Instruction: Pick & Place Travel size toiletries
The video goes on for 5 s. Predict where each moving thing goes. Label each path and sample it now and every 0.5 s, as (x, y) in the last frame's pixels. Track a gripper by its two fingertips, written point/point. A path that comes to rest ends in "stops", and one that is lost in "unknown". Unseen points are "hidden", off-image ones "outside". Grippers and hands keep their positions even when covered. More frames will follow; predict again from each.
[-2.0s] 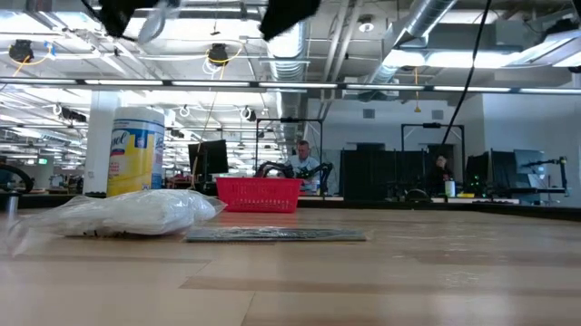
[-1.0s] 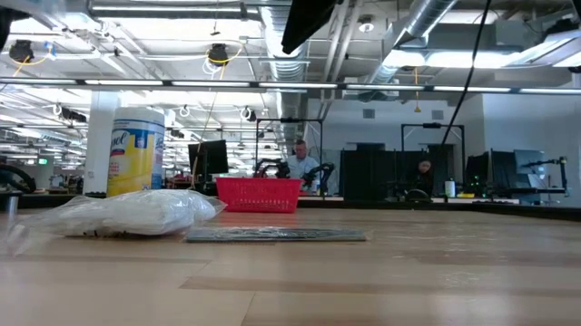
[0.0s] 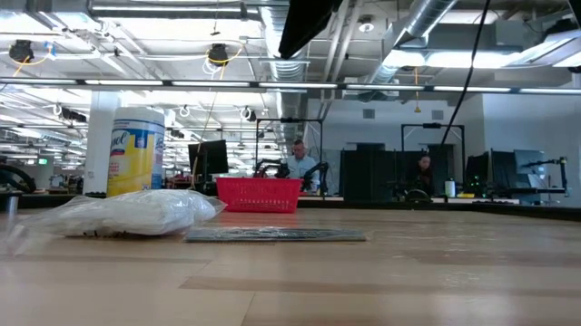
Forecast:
robot's left gripper: outside outside outside outside outside outside outside outside outside outside (159, 8)/(159, 7)
robot's right gripper: (283, 54)/(284, 59) (282, 54)/(284, 59) (282, 54)/(284, 59) (281, 54)/(283, 58) (282, 54)/(283, 59) (281, 54)/(283, 59) (282, 54)/(283, 59) (290, 51)/(290, 56) (366, 102)/(354, 110) (383, 37)/(373, 53) outside

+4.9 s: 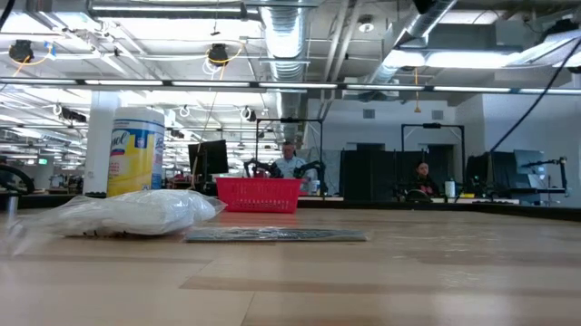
white vanity pack in clear bag: (127, 214) (129, 214) (131, 214) (161, 211) (179, 210) (186, 209) (193, 208) (209, 207) (216, 160) (212, 47) (222, 42)
robot's left gripper: outside (134, 138)/(120, 138) (109, 226)/(52, 244) (150, 204)/(110, 226) (161, 194)/(153, 201) (161, 200)/(161, 200) (148, 144)/(114, 158) (186, 185)/(157, 225) (195, 206)/(195, 207) (188, 38)/(188, 38) (203, 46)/(203, 46)
robot's right gripper: outside outside outside outside outside outside outside outside/(382, 7) outside/(380, 10) outside/(359, 13) outside/(307, 0)

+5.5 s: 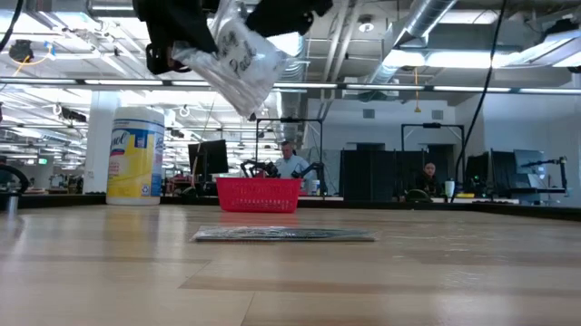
white vanity pack in clear bag: (236, 63) (240, 67) (239, 70) (249, 71) (259, 73) (267, 74) (266, 72) (282, 58) (306, 38) hidden hidden
robot's left gripper: (216, 57)/(216, 57) (220, 55)/(220, 54) (218, 47)/(218, 47) (202, 44)/(202, 44) (227, 87)/(227, 87) (247, 55)/(247, 55) (244, 54)/(244, 53) outside outside outside outside
robot's right gripper: (250, 24)/(249, 34) (255, 48)/(255, 55) (265, 62)/(265, 62) (278, 46)/(277, 54) (252, 20)/(253, 42) (260, 34)/(261, 55) (275, 57)/(274, 59) (279, 57)/(279, 57) outside outside outside

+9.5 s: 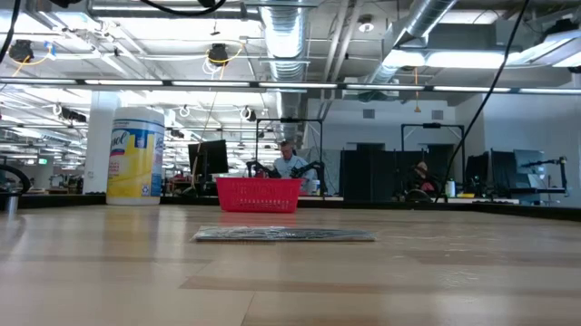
white vanity pack in clear bag: hidden hidden (252, 0) (276, 13) (278, 13) (278, 12) (299, 18) (361, 23) hidden hidden hidden
robot's left gripper: outside outside outside (280, 7)/(278, 4) (288, 3)/outside (286, 5)/(284, 2) (287, 11)/(284, 6) (272, 4)/outside (259, 2)/outside outside outside

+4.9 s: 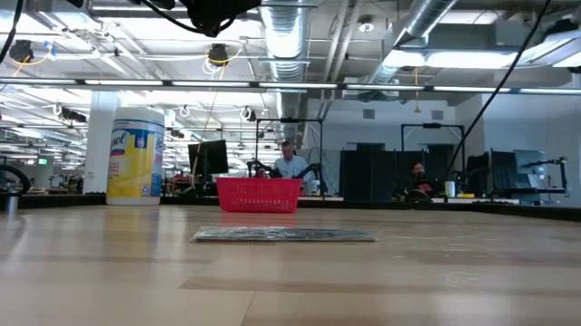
robot's left gripper: outside outside outside outside outside outside (259, 0)/outside (259, 1)/outside (259, 1)/outside (252, 15)/outside (215, 92)/(202, 79)
robot's right gripper: outside outside outside outside outside outside outside outside outside outside (416, 16)/(416, 16)

